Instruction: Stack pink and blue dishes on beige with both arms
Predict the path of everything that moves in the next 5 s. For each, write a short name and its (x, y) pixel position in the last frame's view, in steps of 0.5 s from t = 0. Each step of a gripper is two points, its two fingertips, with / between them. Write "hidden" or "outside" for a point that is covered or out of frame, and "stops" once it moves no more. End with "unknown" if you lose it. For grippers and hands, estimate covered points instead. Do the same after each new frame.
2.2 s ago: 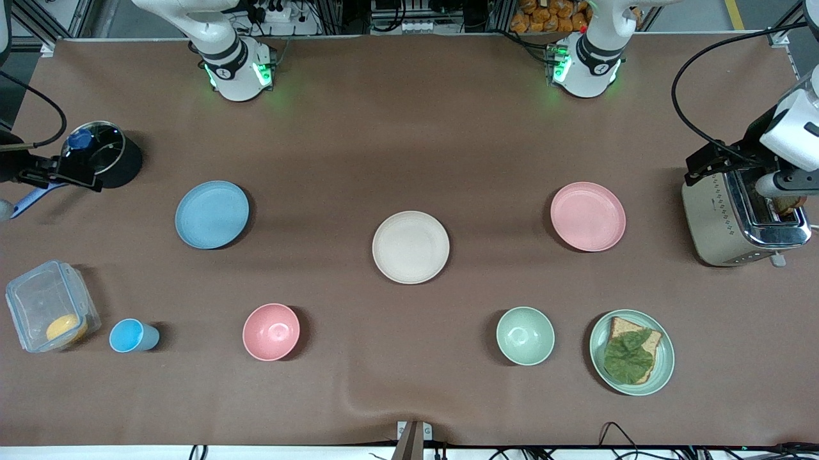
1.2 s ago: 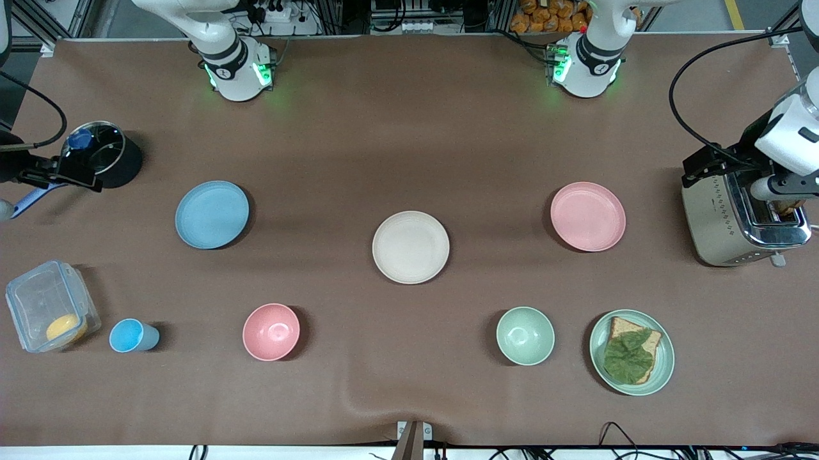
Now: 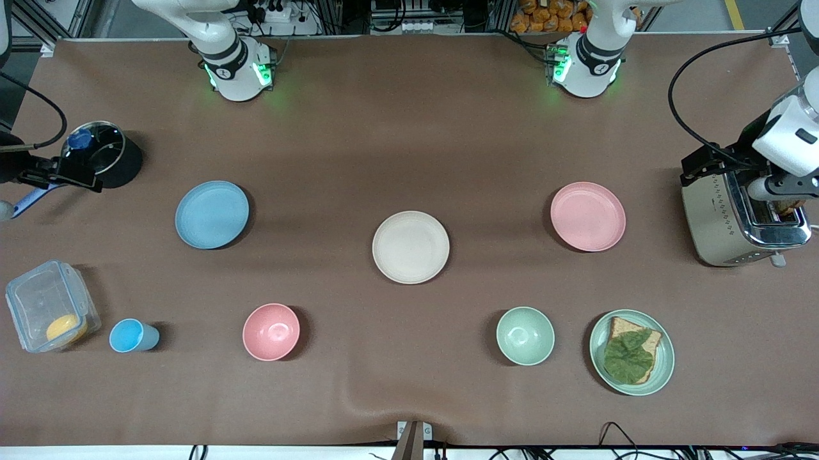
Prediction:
pink plate: (587, 216) (587, 216) (587, 216) (587, 216) (587, 216) (587, 216) (587, 217) (586, 217) (560, 228) (504, 239) (442, 255)
robot's left gripper: (684, 183)/(735, 182) (682, 185)/(732, 184) (674, 186)/(723, 185) (643, 204)/(686, 203) (613, 223)/(650, 222) (608, 227)/(640, 226) (610, 222)/(635, 222) (613, 220)/(617, 220) (598, 227)/(600, 227) (537, 230)/(539, 230) (471, 243)/(473, 243)
robot's right gripper: (51, 184)/(99, 187) (42, 188)/(89, 193) (23, 192)/(63, 196) (76, 221)/(107, 223) (118, 225)/(144, 223) (152, 220)/(175, 217) (175, 222)/(194, 218) (191, 218)/(193, 217) (180, 220)/(180, 220) stops

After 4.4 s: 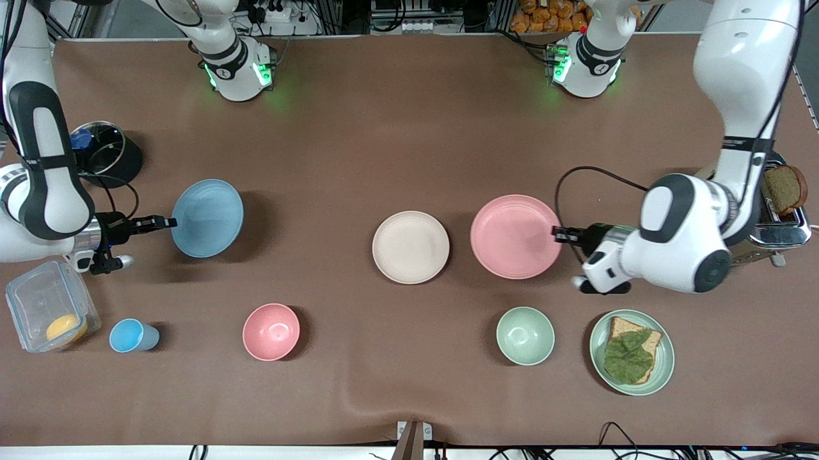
blue plate: (207, 218) (206, 219) (208, 221) (232, 224) (278, 230) (336, 244) (386, 249) (405, 249) stops
pink plate: (516, 236) (454, 252) (417, 251) (410, 247) stops
robot's left gripper: (552, 230)/(554, 230) (481, 240)/(483, 240) (442, 240)/(444, 240) (440, 237)/(442, 236) (447, 250)/(472, 251) (526, 279)/(567, 280) (615, 272)/(660, 268) (669, 242)/(718, 240) (687, 213)/(736, 212) (683, 210)/(732, 209) (690, 209)/(739, 207)
robot's right gripper: (176, 222)/(176, 222) (175, 223)/(175, 223) (176, 223)/(176, 223) (193, 225)/(194, 225) (244, 230)/(244, 230) (300, 240)/(301, 240) (351, 241)/(351, 241) (370, 241)/(371, 241) (375, 239)/(380, 240) (341, 245)/(368, 249) (236, 256)/(268, 263)

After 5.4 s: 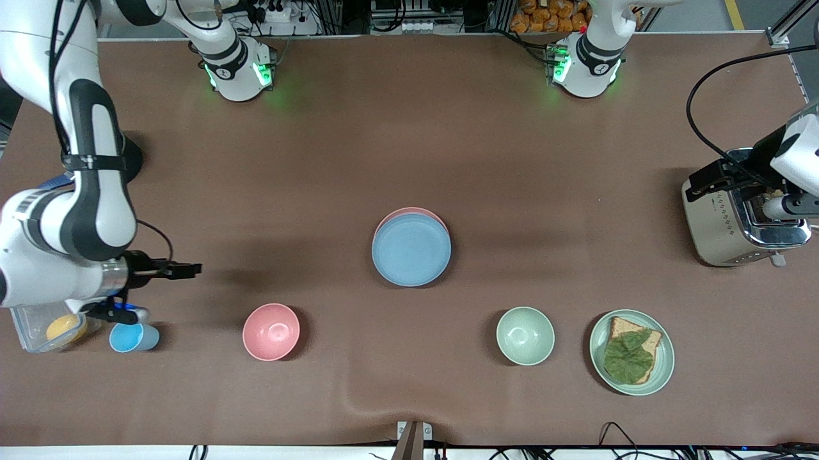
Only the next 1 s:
robot's right gripper: (169, 263)/(201, 268) (96, 247)/(134, 253) (50, 184)/(92, 187)

